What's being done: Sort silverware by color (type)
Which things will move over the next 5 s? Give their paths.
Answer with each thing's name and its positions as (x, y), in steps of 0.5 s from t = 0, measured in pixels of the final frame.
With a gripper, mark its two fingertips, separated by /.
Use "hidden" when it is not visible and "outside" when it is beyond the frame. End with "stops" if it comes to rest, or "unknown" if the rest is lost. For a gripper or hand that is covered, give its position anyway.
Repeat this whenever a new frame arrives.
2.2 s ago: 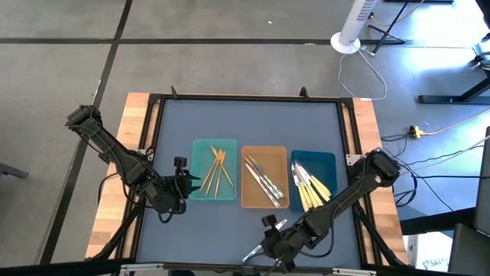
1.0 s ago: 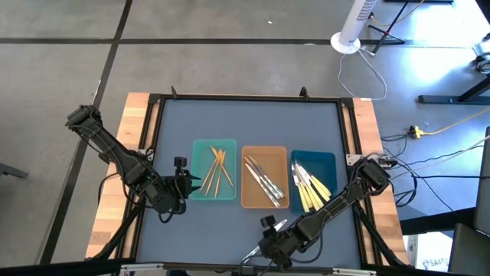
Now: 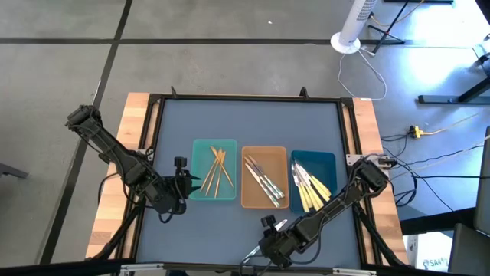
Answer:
silver table knife: (265, 241) (266, 243) (266, 245) (266, 245) (261, 247) (255, 241) (248, 228) (239, 210) (231, 190) (229, 182) (228, 181)
robot's left gripper: (201, 180)/(201, 187) (201, 180)/(201, 187) (201, 180)/(201, 187) (201, 181)/(201, 188) (202, 183)/(202, 190) (203, 188)/(203, 195) (207, 199)/(205, 206) (209, 201)/(209, 207) (213, 193)/(214, 198) stops
robot's right gripper: (264, 246)/(262, 240) (263, 246)/(262, 241) (263, 245)/(263, 244) (263, 246)/(263, 245) (257, 249)/(257, 248) (252, 244)/(251, 243) (246, 237)/(245, 236) (237, 207)/(236, 206) (231, 191)/(231, 190) (226, 183)/(226, 183) (222, 183)/(222, 183)

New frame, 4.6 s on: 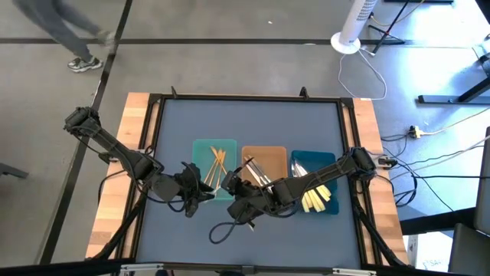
silver table knife: (228, 180) (228, 181) (227, 181) (227, 182) (226, 181) (228, 175) (234, 159) (238, 145) (239, 146) (235, 159) (230, 175)
robot's left gripper: (214, 191)/(215, 197) (214, 192)/(215, 196) (214, 193)/(214, 195) (214, 194)/(214, 195) (214, 193)/(214, 195) (216, 188)/(216, 189) (221, 171)/(221, 173) (228, 156)/(229, 158) (233, 153)/(233, 155) (233, 167)/(232, 170) (229, 180)/(228, 183)
robot's right gripper: (226, 183)/(225, 183) (222, 183)/(222, 183) (222, 183)/(221, 183) (221, 186)/(221, 186) (221, 187)/(220, 186) (217, 192)/(214, 188) (220, 192)/(220, 187) (241, 185)/(247, 179) (239, 169)/(245, 162) (235, 173)/(241, 165) (230, 181)/(235, 173)

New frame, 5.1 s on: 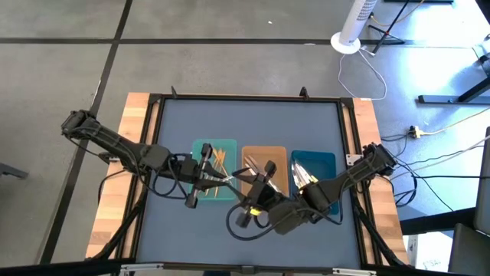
silver table knife: (230, 177) (230, 179) (230, 180) (231, 179) (240, 169) (254, 159) (257, 166) (258, 168) (259, 170) stops
robot's left gripper: (229, 180)/(228, 183) (228, 183)/(227, 185) (228, 182)/(228, 185) (230, 177)/(228, 183) (214, 167)/(212, 176) (179, 140)/(178, 149) (178, 145)/(177, 153) (178, 143)/(178, 151) (183, 149)/(183, 157) (189, 147)/(190, 155) (193, 146)/(193, 153)
robot's right gripper: (228, 183)/(233, 174) (222, 184)/(226, 175) (221, 184)/(224, 178) (222, 179)/(222, 179) (235, 167)/(235, 166) (260, 158)/(260, 158) (258, 168)/(258, 168) (261, 173)/(261, 172) (262, 178)/(263, 178) stops

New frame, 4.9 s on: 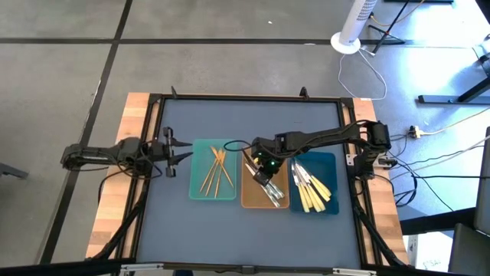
robot's right gripper: (261, 179)/(261, 179) (266, 180)/(266, 180) (269, 182)/(269, 182) (269, 183)/(270, 183) (268, 180)/(268, 180) (267, 181)/(269, 178) (265, 179)/(266, 178) (262, 178)/(262, 178) (276, 157)/(276, 157) (292, 156)/(292, 155) (302, 156)/(302, 155)

